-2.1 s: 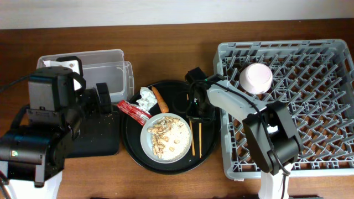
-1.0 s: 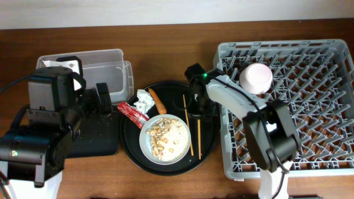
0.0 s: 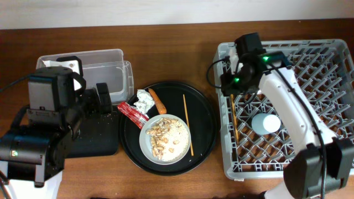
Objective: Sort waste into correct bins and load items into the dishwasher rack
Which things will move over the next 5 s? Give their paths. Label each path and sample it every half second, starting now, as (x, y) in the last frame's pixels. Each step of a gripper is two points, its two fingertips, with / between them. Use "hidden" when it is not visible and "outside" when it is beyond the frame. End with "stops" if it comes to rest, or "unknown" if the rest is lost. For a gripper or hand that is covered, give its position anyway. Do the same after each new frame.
wooden chopstick: (188, 125) (188, 125) (197, 116) (229, 91) (233, 112) stops
robot's left gripper: (65, 94)/(104, 89) (65, 94)/(104, 89) (65, 94)/(104, 89) (65, 95)/(104, 89) (65, 95)/(104, 89) (65, 95)/(104, 89) (65, 95)/(104, 89) (65, 95)/(104, 89) (65, 95)/(104, 89) (65, 94)/(104, 89) (104, 81)/(136, 78)
robot's right gripper: (219, 90)/(233, 89) (182, 110)/(190, 109) (189, 113)/(189, 113) (232, 69)/(232, 69) (224, 76)/(239, 75) (237, 92)/(270, 86) (251, 102)/(288, 95) (240, 121)/(271, 111) (231, 128)/(258, 118) stops

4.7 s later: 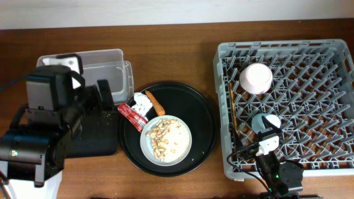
orange carrot: (155, 103) (155, 103) (155, 103) (158, 103) (159, 103) (160, 103) (160, 103) (153, 100) (124, 102) (100, 119) (97, 130)
clear plastic bin: (83, 78) (83, 78) (83, 78) (83, 78) (82, 78) (82, 78) (82, 78) (82, 78) (71, 79) (54, 78) (52, 77)
robot's left gripper: (69, 90)/(107, 84) (127, 87)/(152, 85) (151, 102)/(164, 99) (158, 107)/(165, 104) (145, 99)/(149, 97) (155, 99)/(172, 95) (156, 107)/(171, 104) (154, 108)/(159, 107) (117, 110)/(123, 107) (98, 126)/(103, 123) (109, 127)/(126, 115)

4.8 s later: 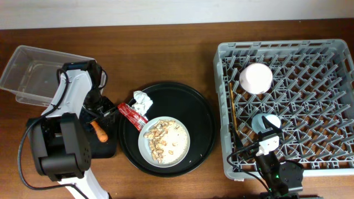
crumpled white tissue: (142, 103) (142, 103) (142, 103) hidden hidden (75, 91) (86, 93) (108, 90) stops
light grey plate: (164, 142) (164, 142) (164, 142) (164, 142) (164, 142) (164, 142) (164, 142) (164, 142) (164, 142) (161, 138) (158, 135)
rice and peanut shell scraps: (166, 142) (166, 142) (166, 142) (166, 142) (166, 142) (166, 142) (166, 142) (166, 142) (166, 142) (163, 139) (160, 136)
clear plastic bin: (52, 77) (52, 77) (52, 77) (52, 77) (52, 77) (53, 77) (59, 78) (83, 78) stops
robot's left gripper: (97, 134)/(114, 123) (131, 109)/(146, 105) (139, 105)/(152, 103) (134, 76)/(134, 76) (65, 71)/(73, 67) (70, 77)/(96, 70) (104, 85)/(113, 85) (126, 83)/(148, 80) (133, 73)/(156, 73) (138, 125)/(153, 125) (128, 124)/(142, 120)

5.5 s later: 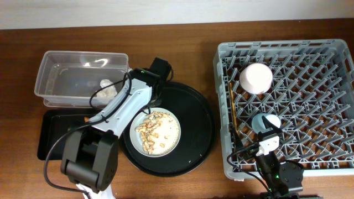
red wrapper: hidden hidden (138, 94) (111, 77) (90, 81) hidden hidden (90, 82) stops
light grey plate: (155, 132) (155, 132) (155, 132) (155, 132) (155, 132) (155, 132) (155, 132) (156, 133) (157, 136) (156, 133) (145, 121)
rice and peanut shell scraps: (158, 133) (158, 133) (158, 133) (158, 133) (158, 133) (158, 133) (158, 133) (158, 133) (159, 136) (158, 133) (148, 121)
robot's left gripper: (133, 105)/(148, 101) (138, 100)/(158, 101) (148, 82)/(148, 82) (102, 65)/(102, 65) (79, 74)/(105, 64) (127, 79)/(152, 78) (150, 112)/(172, 118) (169, 132)/(187, 140) (177, 153)/(179, 155) (178, 149)/(178, 149) (170, 134)/(170, 134)

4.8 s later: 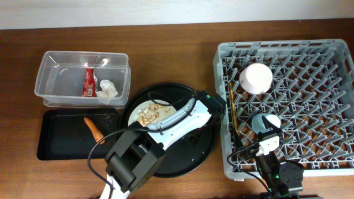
crumpled white tissue: (107, 90) (107, 90) hidden (107, 85) (107, 85) (107, 85) (107, 85) (107, 85) hidden hidden (108, 80)
red wrapper: (90, 82) (90, 82) (88, 80) hidden (89, 79) (89, 79) (89, 79) (89, 79) (89, 77) (89, 75) (89, 74)
light grey plate: (154, 125) (133, 116) (109, 119) (101, 119) (90, 105) (79, 97) (80, 98) (80, 98) (107, 86) (141, 71) (212, 61)
rice and peanut shell scraps: (156, 125) (135, 116) (110, 122) (96, 130) (88, 130) (91, 132) stops
robot's left gripper: (175, 141)/(175, 141) (157, 125)/(157, 125) (135, 118)/(135, 118) (119, 112)/(119, 112) (98, 96)/(98, 96) (83, 96)/(83, 96) (79, 108)/(79, 108) (84, 100)/(84, 100) (92, 99)/(92, 99) (147, 73)/(147, 73) (229, 68)/(229, 68)

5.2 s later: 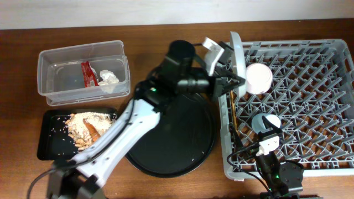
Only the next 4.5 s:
light grey plate: (238, 65) (236, 87) (237, 88) stops
robot's left gripper: (244, 80)/(244, 80) (234, 83)/(245, 89) (189, 76)/(208, 78) (147, 66)/(176, 73) (91, 74)/(129, 89) (82, 96)/(120, 105) (97, 119)/(129, 125) (102, 124)/(132, 131) stops

